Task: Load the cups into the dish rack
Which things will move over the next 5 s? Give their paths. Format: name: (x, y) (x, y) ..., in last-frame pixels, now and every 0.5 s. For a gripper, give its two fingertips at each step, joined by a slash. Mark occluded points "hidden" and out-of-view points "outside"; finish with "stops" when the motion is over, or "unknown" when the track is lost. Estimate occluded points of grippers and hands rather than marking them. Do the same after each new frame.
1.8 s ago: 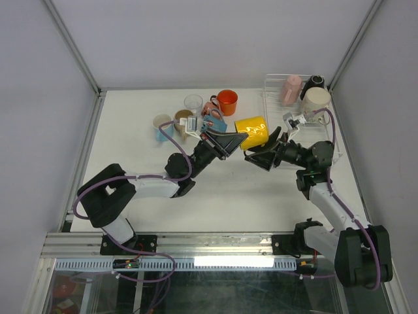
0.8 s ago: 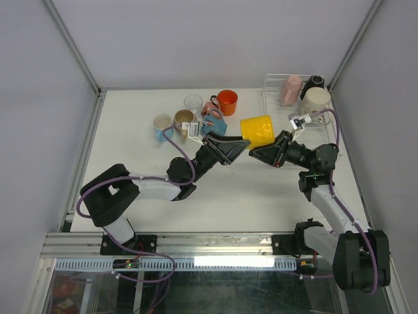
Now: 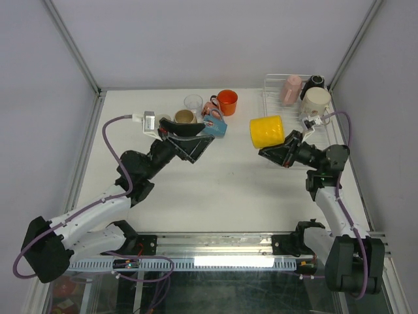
yellow mug: (267, 133) (277, 128) (286, 123) (293, 113) (288, 102) (281, 96) (277, 91) (278, 92) (280, 94) (279, 94) (276, 94)
robot's left gripper: (204, 124)/(213, 134) (187, 121)/(206, 131) (182, 129)/(202, 140) (178, 128)/(199, 139) stops
robot's right gripper: (259, 150)/(260, 149) (268, 145)/(269, 144) (278, 139)/(278, 138) (283, 130)/(284, 130) (286, 121)/(288, 120) (277, 111)/(278, 111) (276, 107)/(278, 107) (278, 107)/(280, 107) (281, 110)/(283, 110) (280, 109)/(282, 109) (277, 108)/(279, 108)

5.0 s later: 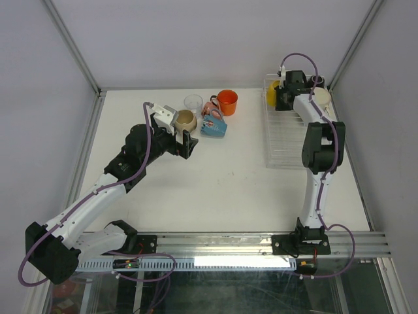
robot's right gripper: (277, 108)/(279, 108) (276, 106)/(277, 106) (275, 105)/(277, 105) (275, 103)/(276, 104) (274, 103)/(276, 103) (274, 104)/(276, 104) (276, 109)/(278, 109) (276, 107)/(280, 106) (274, 104)/(281, 103) (272, 103)/(282, 101) (259, 131)/(266, 122)

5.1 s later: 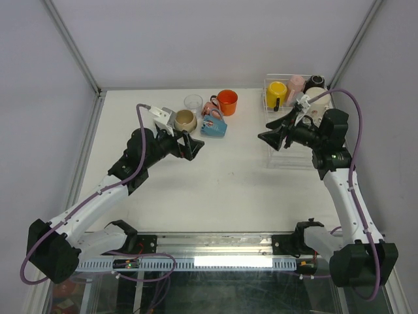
plain light blue mug: hidden (163, 128) (163, 128) (163, 128) (163, 128) (159, 137) (162, 155) (182, 163) (200, 157) (215, 140) (233, 128)
robot's left gripper: (185, 133)/(203, 142) (188, 133)/(203, 132) (170, 114)/(181, 116) (171, 125)/(176, 127) (171, 128)/(172, 129) (169, 134)/(170, 134) (166, 151)/(167, 151) (184, 162)/(184, 162) (199, 157)/(199, 157) (210, 140)/(210, 140) (230, 131)/(230, 132)
robot's right gripper: (259, 134)/(266, 125) (259, 143)/(265, 133) (259, 145)/(265, 136) (259, 145)/(266, 136) (259, 145)/(265, 136) (259, 146)/(265, 136) (257, 147)/(261, 137) (252, 153)/(254, 143) (252, 152)/(254, 143) (251, 150)/(252, 143) (246, 152)/(247, 147)

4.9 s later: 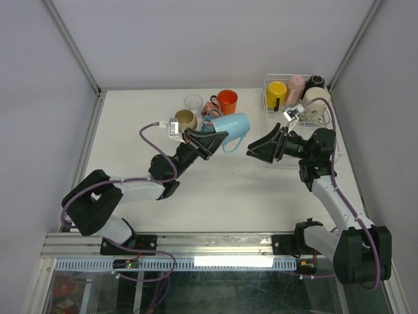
plain light blue mug: (231, 128) (247, 125) (252, 127) (257, 130) (259, 130) (258, 131) (265, 127) (275, 122) (289, 110) (292, 105) (288, 109)
robot's left gripper: (227, 131)/(227, 131) (243, 128)/(243, 128) (250, 131)/(250, 131) (252, 133)/(252, 133) (253, 133)/(253, 133) (250, 133)/(251, 134) (232, 143)/(237, 151) (200, 118)/(207, 125) (174, 120)/(193, 126) (162, 120)/(183, 127) (162, 121)/(183, 128)
robot's right gripper: (247, 151)/(248, 146) (245, 151)/(246, 146) (248, 150)/(248, 144) (249, 145)/(248, 142) (249, 145)/(248, 144) (248, 146)/(248, 146) (251, 145)/(251, 144) (266, 135)/(266, 135) (285, 121)/(286, 121) (288, 120)/(290, 120) (288, 123)/(290, 123)

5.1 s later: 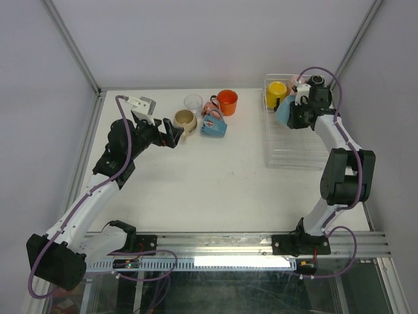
robot's left gripper: (162, 121)/(183, 128) (161, 121)/(183, 128) (161, 121)/(182, 128) (161, 121)/(182, 128) (161, 121)/(182, 128) (161, 121)/(182, 128) (161, 121)/(182, 128) (162, 122)/(183, 129) (164, 124)/(184, 131) (181, 127)/(197, 128) (184, 112)/(198, 111)
robot's right gripper: (289, 123)/(291, 123) (291, 125)/(293, 125) (293, 123)/(295, 123) (295, 123)/(297, 123) (297, 120)/(302, 120) (301, 115)/(306, 115) (304, 115)/(310, 115) (302, 112)/(307, 111) (280, 125)/(285, 122) (273, 138)/(277, 133) (273, 138)/(278, 133)

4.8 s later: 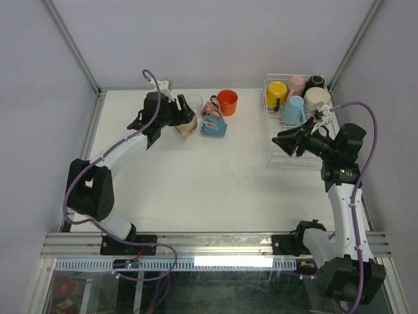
round tan mug: (185, 122) (185, 122) (185, 122) (185, 123) (183, 128) (177, 141) (177, 153) (192, 152) (207, 149) (222, 133) (235, 119)
robot's left gripper: (181, 115)/(194, 114) (194, 110)/(204, 110) (193, 114)/(198, 114) (192, 119)/(196, 119) (195, 123)/(195, 123) (184, 137)/(185, 137) (183, 147)/(184, 147) (197, 147)/(197, 147) (208, 144)/(208, 144) (221, 135)/(221, 135) (235, 116)/(235, 116)
robot's right gripper: (273, 138)/(277, 133) (273, 137)/(278, 133) (273, 137)/(278, 133) (273, 137)/(278, 133) (273, 137)/(278, 133) (272, 139)/(276, 134) (264, 145)/(267, 140) (258, 147)/(261, 142) (253, 150)/(255, 145) (249, 153)/(251, 147) (248, 152)/(249, 146)

